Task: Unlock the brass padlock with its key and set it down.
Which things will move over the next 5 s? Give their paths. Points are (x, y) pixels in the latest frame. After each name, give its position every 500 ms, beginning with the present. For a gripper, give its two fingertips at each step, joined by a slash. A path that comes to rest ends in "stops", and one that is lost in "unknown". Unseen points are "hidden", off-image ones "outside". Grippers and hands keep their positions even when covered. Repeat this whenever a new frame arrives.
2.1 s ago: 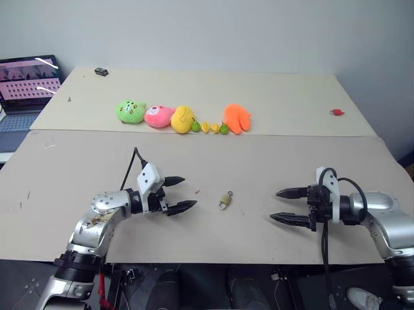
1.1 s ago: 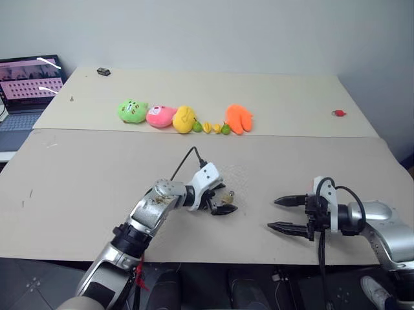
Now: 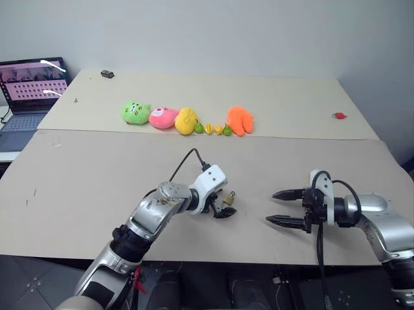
brass padlock: (228, 201) (222, 192) (212, 192) (210, 185) (208, 195) (208, 190) (209, 189) (210, 189) (207, 189) (202, 189) (198, 189)
small silver key: (232, 194) (230, 189) (221, 189) (219, 183) (217, 191) (217, 187) (217, 187) (217, 187) (216, 187) (212, 187) (208, 188)
left gripper: (223, 190)/(237, 211) (222, 190)/(226, 196) (212, 188)/(215, 195) (211, 181)/(214, 191) (207, 185)/(212, 207) (205, 173)/(215, 192) (207, 180)/(216, 192) (210, 184)/(215, 191) (209, 185)/(212, 192) (205, 185)/(208, 193) (201, 185)/(203, 195)
right gripper: (272, 196)/(266, 218) (273, 196)/(267, 218) (269, 193)/(262, 214) (268, 191)/(261, 213) (267, 191)/(261, 213) (267, 189)/(261, 211) (267, 188)/(262, 209) (268, 186)/(262, 207) (256, 180)/(251, 203) (235, 171)/(234, 197) (218, 164)/(218, 192)

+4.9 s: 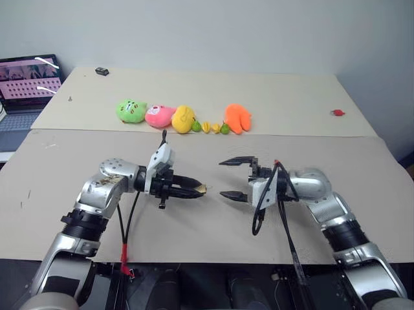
right gripper: (219, 163)/(219, 192) (213, 169)/(215, 188) (207, 183)/(208, 194) (205, 182)/(206, 193) (203, 184)/(205, 194) (206, 180)/(208, 191) (206, 181)/(208, 192) (205, 184)/(207, 191) (205, 187)/(206, 190) (209, 187)/(210, 189) (209, 181)/(210, 187)

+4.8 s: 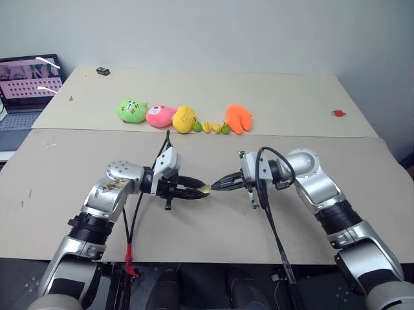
brass padlock: (202, 189) (200, 186) (200, 185) (201, 187) (202, 187) (202, 187) (202, 187) (204, 187) (207, 185) (215, 172) (223, 159)
left gripper: (206, 185)/(208, 195) (203, 182)/(206, 191) (203, 181)/(205, 191) (204, 183)/(206, 192) (205, 183)/(208, 193) (205, 183)/(208, 193) (205, 183)/(208, 193) (207, 183)/(208, 192) (208, 181)/(210, 189) (204, 170)/(206, 177) (201, 160)/(203, 165)
right gripper: (211, 187)/(212, 189) (206, 174)/(208, 185) (221, 172)/(223, 186) (232, 174)/(235, 186) (217, 173)/(220, 186) (205, 178)/(210, 191) (202, 182)/(206, 191) (203, 183)/(206, 191) (207, 181)/(209, 188) (216, 168)/(218, 175) (226, 155)/(226, 162)

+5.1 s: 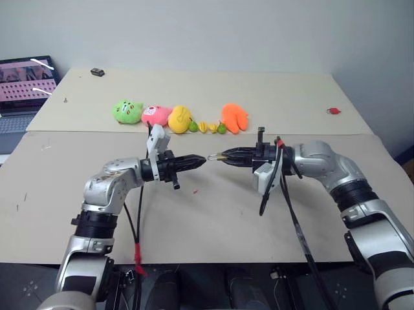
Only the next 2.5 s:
brass padlock: (217, 157) (208, 159) (215, 154) (210, 162) (202, 173) (199, 190)
left gripper: (206, 158)/(206, 160) (212, 146)/(212, 148) (212, 145)/(212, 147) (197, 161)/(198, 163) (180, 180)/(181, 183) (179, 185)/(180, 189)
right gripper: (221, 153)/(223, 161) (213, 155)/(214, 163) (218, 150)/(219, 157) (213, 158)/(214, 165) (206, 169)/(206, 175) (203, 185)/(204, 192)

